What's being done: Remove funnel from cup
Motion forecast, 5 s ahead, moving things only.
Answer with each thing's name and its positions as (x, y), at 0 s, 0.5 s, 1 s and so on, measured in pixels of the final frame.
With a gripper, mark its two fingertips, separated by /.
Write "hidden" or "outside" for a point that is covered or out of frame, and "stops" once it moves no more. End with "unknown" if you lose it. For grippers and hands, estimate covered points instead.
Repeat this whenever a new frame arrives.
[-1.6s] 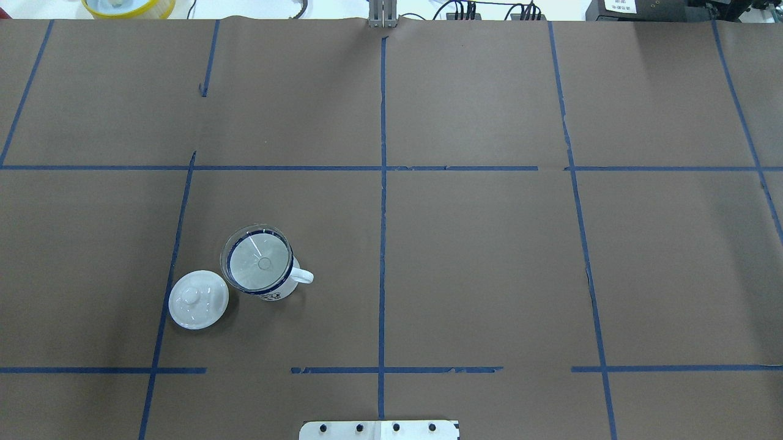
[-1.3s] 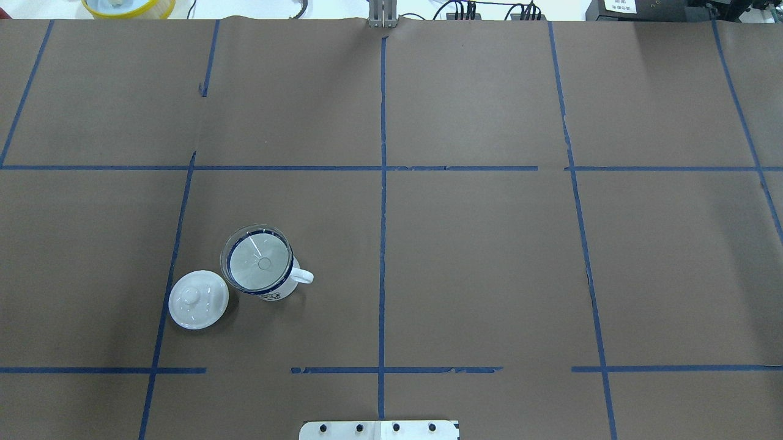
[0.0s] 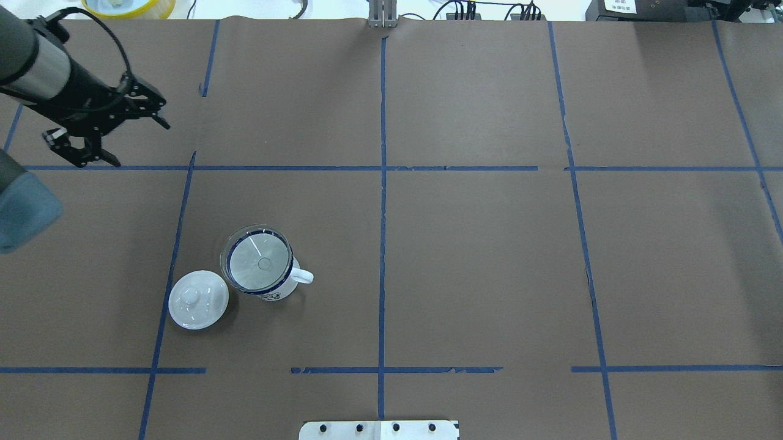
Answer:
clear glass funnel: (258, 260) (258, 260) (258, 260) (258, 260) (258, 260) (258, 260) (253, 255) (247, 213) (255, 156) (271, 123) (264, 113)
robot's left gripper: (117, 161)/(163, 128) (215, 209)/(254, 174) (247, 240)/(283, 206) (260, 247)/(291, 219) (278, 239)/(281, 237) (282, 238)/(283, 237) (275, 230)/(276, 229) (263, 181)/(265, 179) (278, 126)/(279, 125) (286, 94)/(287, 93) (271, 83)/(272, 82)

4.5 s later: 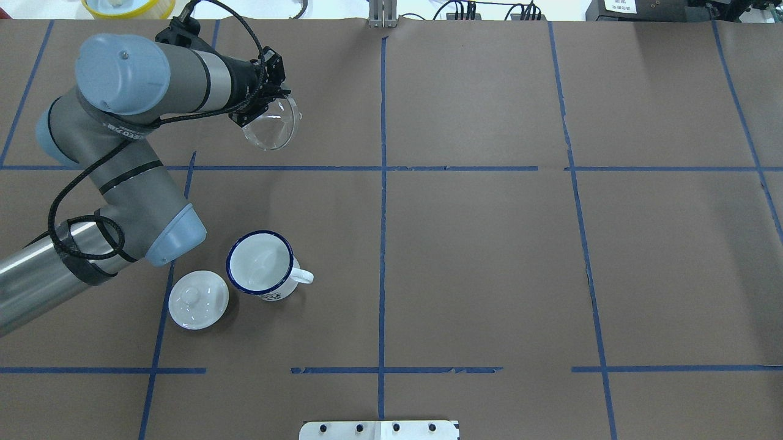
clear glass funnel: (272, 122) (264, 112) (256, 115) (255, 118) (259, 124) stops
robot's left gripper: (286, 94)/(287, 92) (271, 83)/(271, 82) (262, 92)/(262, 91) (261, 93)/(262, 91) (267, 102)/(268, 99) (264, 114)/(273, 85) (249, 117)/(273, 80) (183, 150)/(226, 122) (125, 237)/(174, 211) (157, 296)/(202, 269) (172, 305)/(212, 282)

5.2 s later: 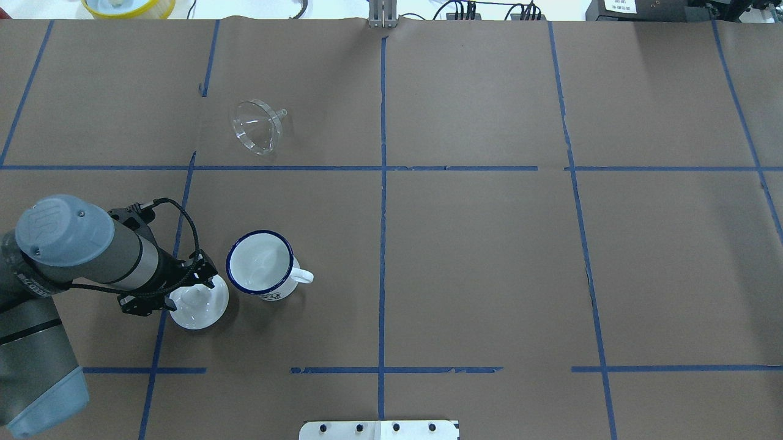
white round lid: (198, 299) (198, 299) (196, 295) (192, 285) (213, 261) (238, 239) (247, 242) (252, 248) (255, 255) stops
robot's left gripper: (175, 306)/(211, 285) (179, 308)/(210, 291) (183, 299)/(201, 289) (152, 289)/(171, 277) (192, 253)/(211, 240) (228, 242)/(246, 230) (236, 245)/(254, 233) (243, 255)/(261, 243) stops

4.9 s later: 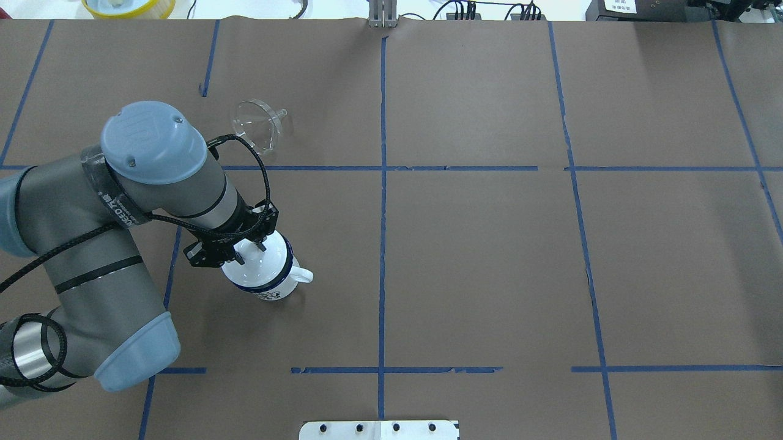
robot's left gripper: (244, 260)/(261, 249) (244, 260)/(262, 249) (244, 261)/(262, 249) (246, 263)/(264, 252) (247, 265)/(265, 253) (239, 269)/(271, 249) (204, 238)/(256, 212) (35, 153)/(97, 140) outside outside outside

